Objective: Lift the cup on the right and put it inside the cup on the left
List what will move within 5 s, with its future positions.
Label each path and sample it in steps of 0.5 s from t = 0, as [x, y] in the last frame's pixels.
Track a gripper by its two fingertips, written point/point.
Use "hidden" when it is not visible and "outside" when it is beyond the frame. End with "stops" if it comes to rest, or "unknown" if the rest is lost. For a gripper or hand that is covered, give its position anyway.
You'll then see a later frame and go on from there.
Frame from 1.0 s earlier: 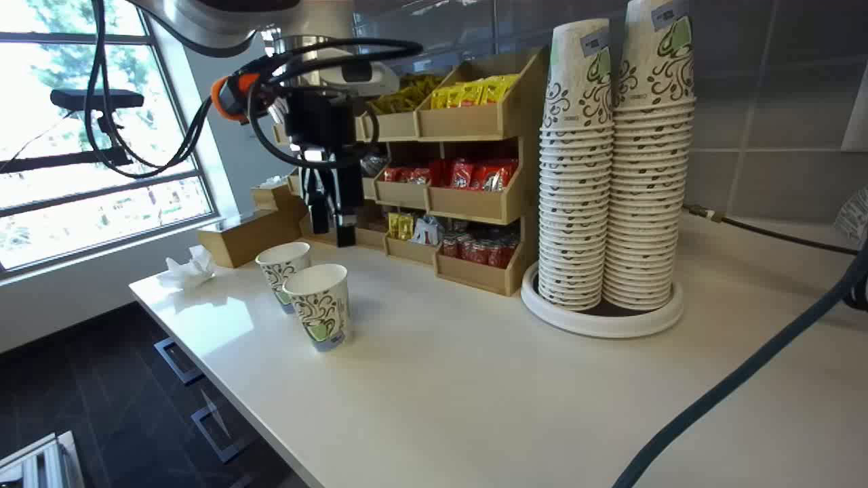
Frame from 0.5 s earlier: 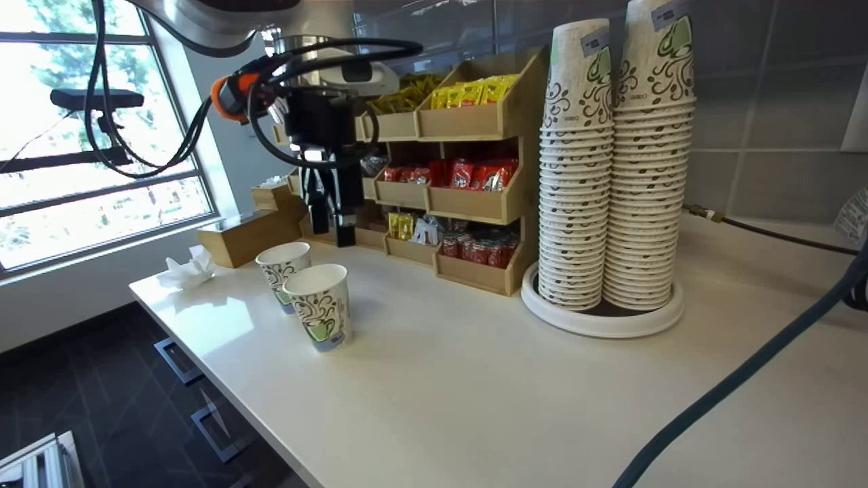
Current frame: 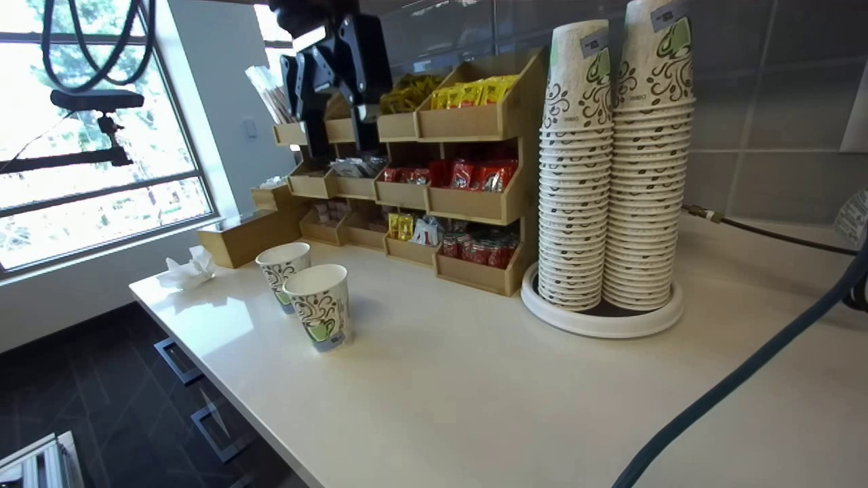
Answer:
patterned paper cup: [319, 308] [319, 308] [319, 308] [319, 308] [319, 308] [319, 308] [319, 308] [320, 310] [315, 295] [307, 272] [292, 245]
gripper: [368, 150]/[324, 157] [362, 129]/[311, 140] [363, 130]/[311, 140] [354, 186]/[296, 185] [355, 244]/[301, 237] [339, 270]/[286, 259] [335, 282]/[285, 269] [335, 293]/[309, 285] [330, 295]/[328, 294] [334, 284]/[333, 283] [309, 219]/[307, 219]

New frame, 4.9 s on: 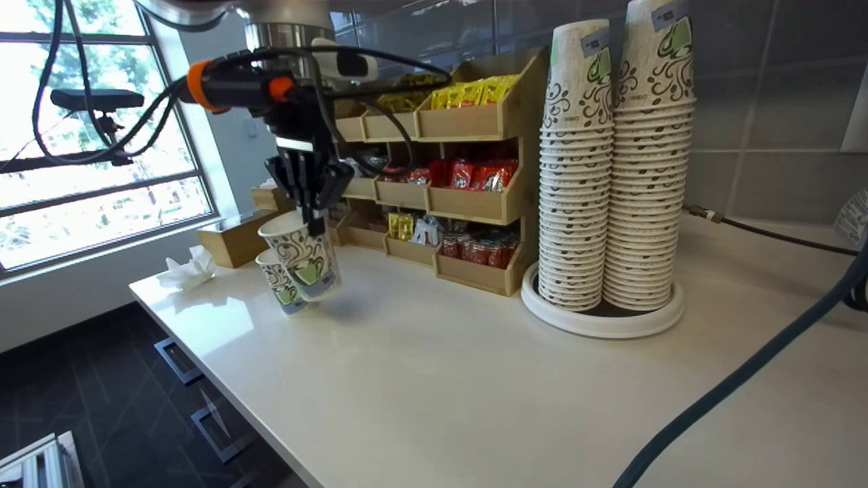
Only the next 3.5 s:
patterned paper cup: [301, 255] [265, 219] [243, 200] [248, 208] [269, 217] [270, 222] [267, 225] [285, 267]
gripper: [319, 239]/[317, 238] [281, 180]/[279, 180] [256, 174]/[254, 174] [269, 187]/[267, 187] [287, 198]/[285, 197] [287, 202]/[286, 202] [284, 204]/[283, 204] [292, 207]/[273, 203]

